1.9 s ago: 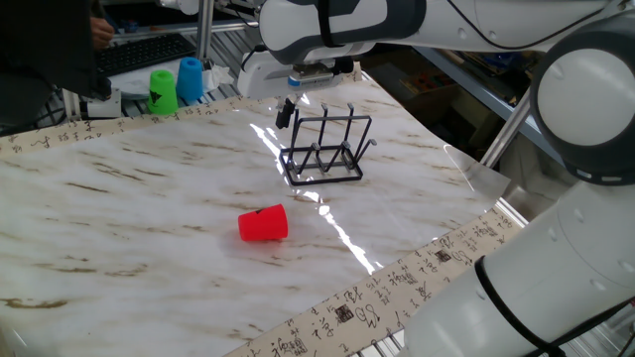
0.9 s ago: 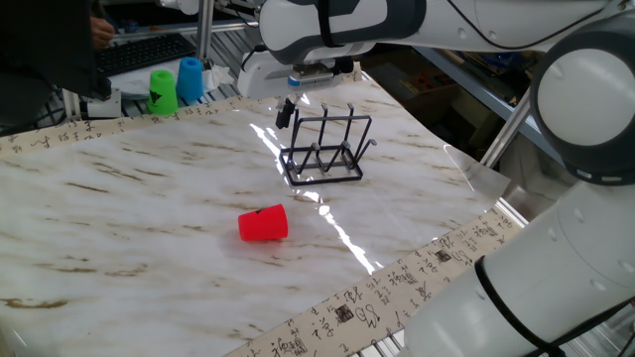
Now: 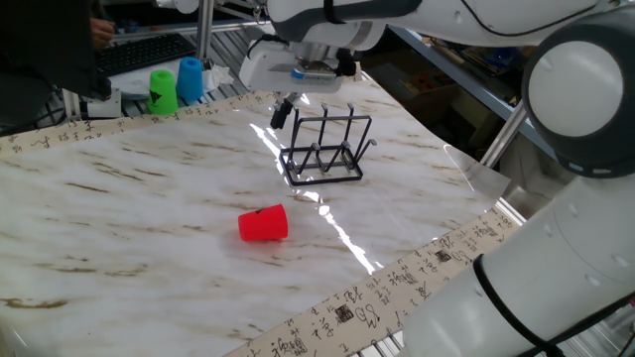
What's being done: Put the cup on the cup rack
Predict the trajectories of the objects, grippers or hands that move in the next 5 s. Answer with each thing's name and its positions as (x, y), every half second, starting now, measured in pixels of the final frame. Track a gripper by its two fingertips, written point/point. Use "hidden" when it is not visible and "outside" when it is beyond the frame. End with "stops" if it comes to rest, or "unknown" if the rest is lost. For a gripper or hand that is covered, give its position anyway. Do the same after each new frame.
gripper: (278, 128)/(278, 128) (265, 129)/(265, 129) (260, 128)/(260, 128) (260, 128)/(260, 128) (260, 128)/(260, 128) (258, 126)/(258, 126) (247, 120)/(247, 120) (239, 115)/(239, 115) stops

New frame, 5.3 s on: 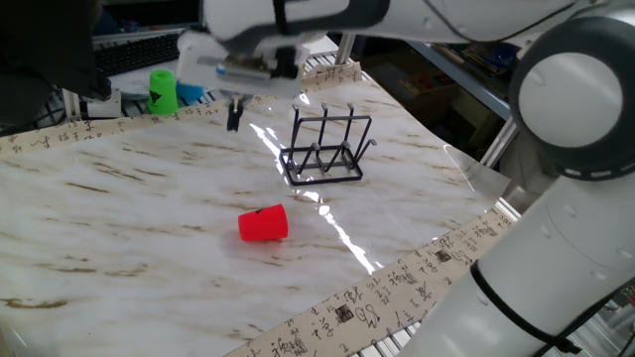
gripper: (237, 122)/(237, 122) (227, 154)/(227, 154) (227, 170)/(227, 170) (228, 182)/(228, 182) (230, 198)/(230, 198) (230, 201)/(230, 201) (227, 203)/(227, 203) (228, 202)/(228, 202) (229, 202)/(229, 202) (224, 206)/(224, 206) (225, 208)/(225, 208)

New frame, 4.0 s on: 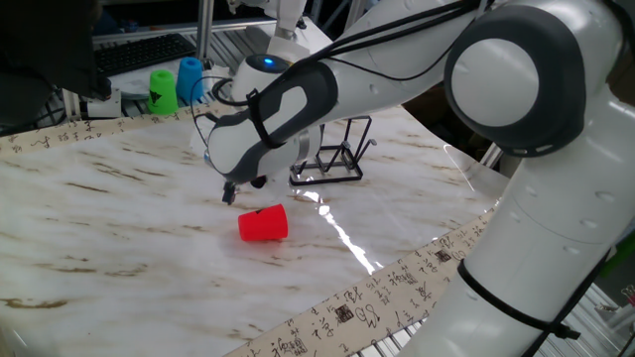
gripper: (228, 202)/(228, 202) (225, 205)/(225, 205) (224, 208)/(224, 208) (227, 209)/(227, 209) (227, 209)/(227, 209) (227, 209)/(227, 209) (242, 224)/(220, 197) stops

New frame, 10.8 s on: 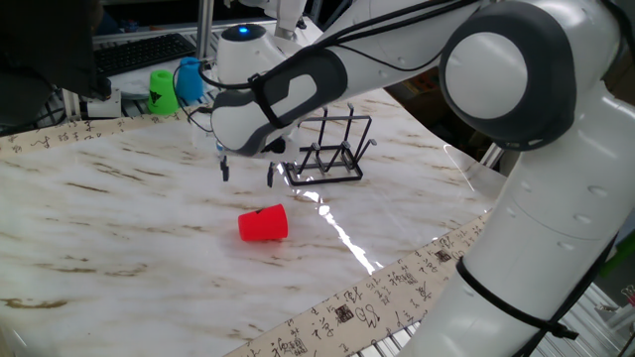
gripper: (268, 185)/(229, 180) (271, 179)/(232, 181) (276, 178)/(238, 187) (280, 184)/(242, 195) (281, 191)/(242, 196) (282, 198)/(243, 198) (282, 208)/(244, 200) (277, 217)/(243, 202) (270, 222)/(241, 202) (257, 229)/(235, 202) (255, 229)/(235, 202)

